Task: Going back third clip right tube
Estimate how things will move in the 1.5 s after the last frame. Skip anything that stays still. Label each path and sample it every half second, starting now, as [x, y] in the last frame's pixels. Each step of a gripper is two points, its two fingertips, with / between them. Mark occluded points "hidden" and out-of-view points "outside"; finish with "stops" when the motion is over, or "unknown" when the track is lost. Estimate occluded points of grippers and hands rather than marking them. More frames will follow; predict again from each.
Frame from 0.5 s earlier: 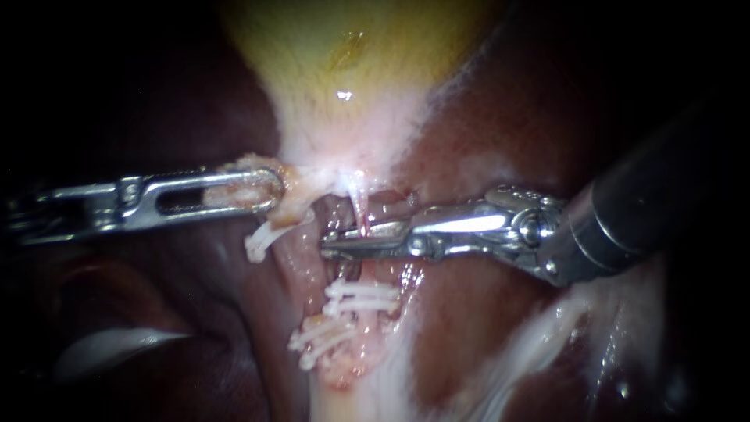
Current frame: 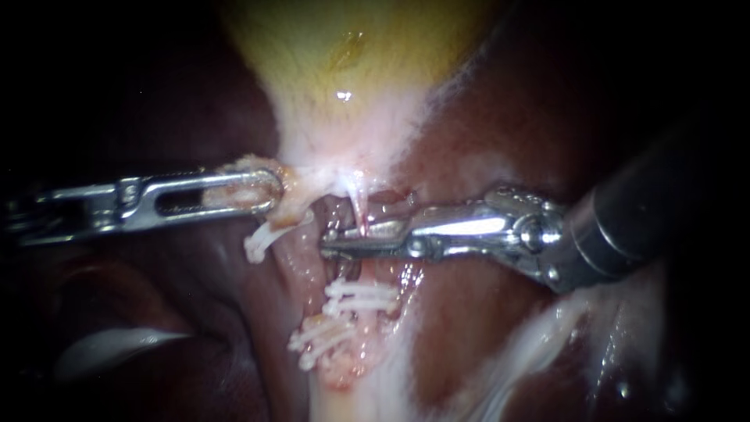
right gripper: [325, 237]/[320, 251] [332, 216]/[326, 264] [412, 197]/[414, 261] [447, 193]/[450, 266]

